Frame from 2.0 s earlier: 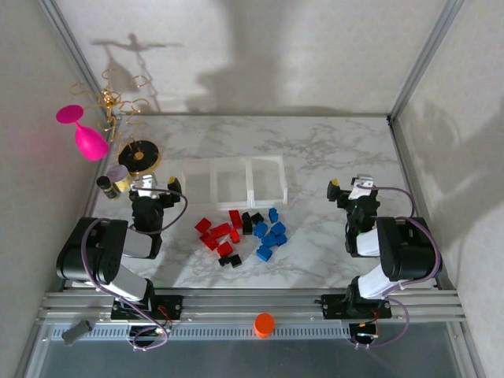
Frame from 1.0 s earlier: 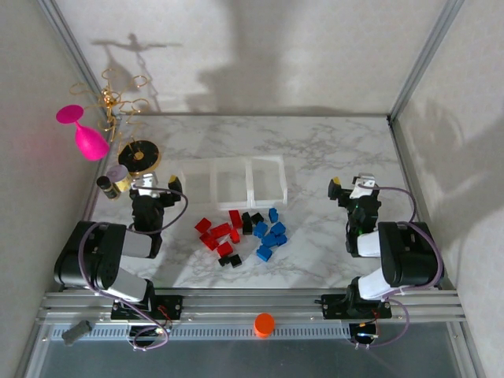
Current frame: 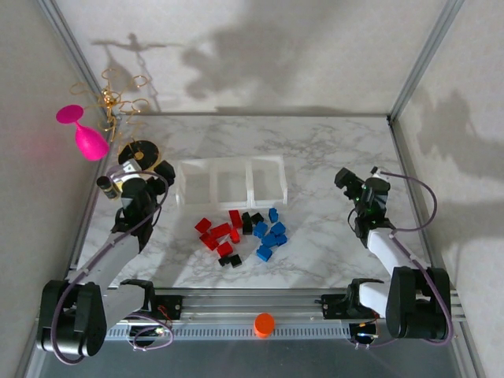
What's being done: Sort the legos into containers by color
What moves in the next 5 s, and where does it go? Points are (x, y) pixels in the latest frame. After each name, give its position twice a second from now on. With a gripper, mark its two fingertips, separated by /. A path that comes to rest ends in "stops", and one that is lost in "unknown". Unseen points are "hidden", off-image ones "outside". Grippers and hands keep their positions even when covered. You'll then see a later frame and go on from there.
red square lego brick: (203, 225) (203, 225) hidden hidden hidden hidden hidden hidden hidden hidden (191, 175)
robot's left gripper: (142, 178)/(163, 163) (159, 194)/(180, 180) (184, 228)/(210, 219) (190, 231)/(214, 224) (194, 225)/(215, 219) (195, 225)/(212, 220) (194, 224)/(208, 218) (184, 207)/(199, 201) (184, 182)/(198, 176) (185, 176)/(204, 168) (187, 208)/(207, 200)
robot's right gripper: (345, 171)/(365, 185) (300, 186)/(323, 193) (261, 212)/(285, 210) (257, 212)/(280, 210) (257, 210)/(281, 208) (256, 211)/(280, 209) (255, 209)/(279, 207) (248, 206)/(271, 201) (248, 199)/(271, 195) (248, 199)/(272, 195) (240, 215)/(262, 207)

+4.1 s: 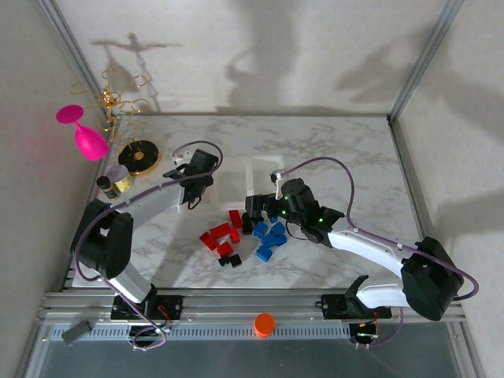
robot's left gripper: (185, 181)/(201, 173) (183, 174)/(203, 165) (184, 217)/(204, 208) (190, 242)/(211, 233) (195, 246)/(216, 239) (191, 248)/(208, 241) (194, 247)/(209, 241) (191, 243)/(208, 237) (191, 240)/(202, 237) (187, 236)/(196, 233) (186, 192)/(195, 188)
robot's right gripper: (248, 199)/(272, 195) (248, 202)/(271, 197) (238, 219)/(260, 211) (239, 221)/(261, 214) (241, 223)/(263, 216) (241, 223)/(263, 216) (240, 223)/(263, 216) (240, 223)/(262, 216) (239, 223)/(261, 216) (236, 220)/(259, 213) (237, 199)/(261, 196)

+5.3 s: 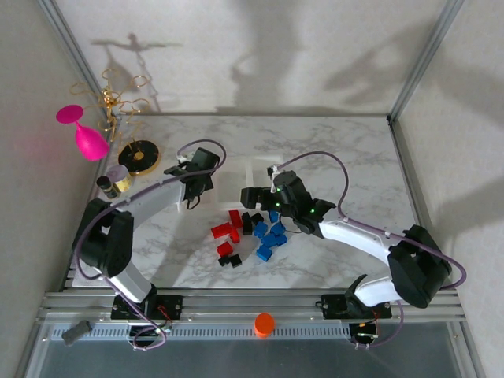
robot's left gripper: (189, 182)/(199, 179) (187, 180)/(202, 176) (200, 210)/(218, 207) (210, 229)/(227, 226) (229, 231)/(245, 230) (230, 234)/(242, 234) (230, 232)/(238, 232) (231, 229)/(240, 228) (232, 234)/(240, 234) (230, 224)/(236, 224) (195, 185)/(201, 183)
robot's right gripper: (244, 193)/(268, 193) (247, 193)/(271, 191) (251, 217)/(273, 213) (255, 219)/(278, 216) (265, 220)/(288, 219) (266, 221)/(290, 220) (267, 220)/(291, 218) (266, 216)/(289, 213) (266, 215)/(289, 212) (263, 215)/(286, 211) (247, 202)/(269, 197)

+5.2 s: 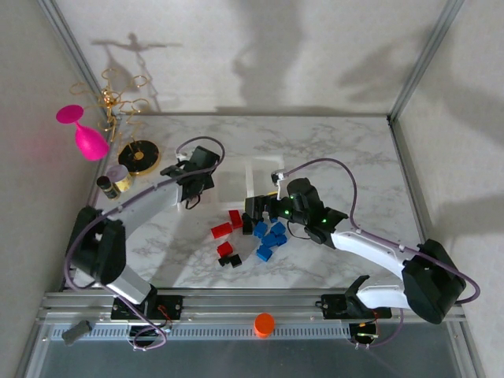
robot's left gripper: (193, 180)/(199, 178) (192, 177)/(206, 174) (206, 206)/(225, 203) (210, 232)/(233, 228) (210, 234)/(233, 231) (208, 232)/(230, 229) (207, 231)/(225, 228) (195, 212)/(213, 208) (185, 180)/(203, 174) (184, 174)/(206, 166) (197, 207)/(220, 201)
robot's right gripper: (246, 201)/(267, 196) (247, 198)/(269, 194) (253, 215)/(275, 211) (257, 217)/(279, 214) (258, 216)/(280, 213) (258, 216)/(280, 213) (258, 216)/(280, 213) (250, 206)/(272, 201) (246, 202)/(269, 198) (248, 203)/(270, 198) (253, 216)/(275, 211)

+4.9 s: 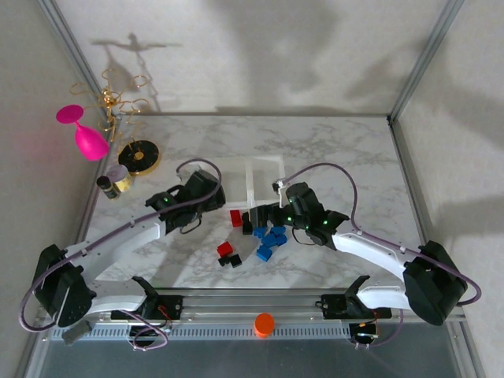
red square lego brick: (225, 250) (225, 250) hidden hidden hidden hidden hidden (199, 189) (200, 194) stops
robot's left gripper: (193, 198)/(217, 192) (207, 236)/(232, 232) (215, 247)/(237, 244) (218, 248)/(234, 245) (218, 244)/(231, 242) (200, 211)/(213, 207) (188, 178)/(200, 174) (187, 173)/(206, 167) (196, 185)/(217, 179) (217, 222)/(239, 218) (220, 227)/(240, 224)
robot's right gripper: (251, 213)/(274, 207) (258, 229)/(280, 225) (258, 227)/(280, 224) (258, 227)/(279, 224) (256, 225)/(278, 222) (246, 214)/(267, 209) (241, 207)/(261, 203) (241, 208)/(262, 203) (246, 207)/(267, 203) (259, 208)/(281, 207) (267, 204)/(289, 204)

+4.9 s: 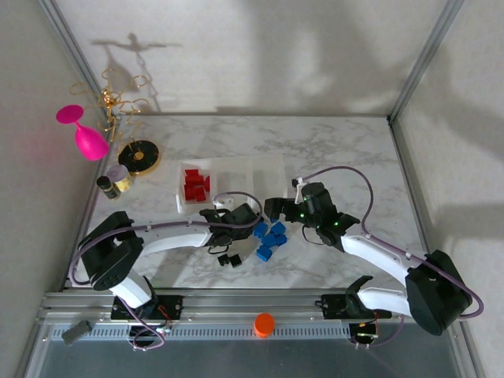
robot's left gripper: (219, 228)/(240, 225) (223, 221)/(243, 217) (221, 223)/(235, 221) (220, 221)/(233, 219) (224, 222)/(232, 222) (215, 226)/(224, 225) (194, 180)/(203, 177) (189, 176)/(203, 172) (190, 178)/(207, 174) (202, 212)/(220, 209) (210, 251)/(228, 248)
robot's right gripper: (267, 204)/(289, 204) (269, 204)/(291, 205) (269, 204)/(291, 205) (269, 204)/(291, 205) (269, 204)/(291, 205) (266, 205)/(288, 206) (254, 204)/(275, 203) (254, 198)/(276, 197) (257, 200)/(279, 197) (249, 218)/(271, 211) (251, 235)/(274, 228)

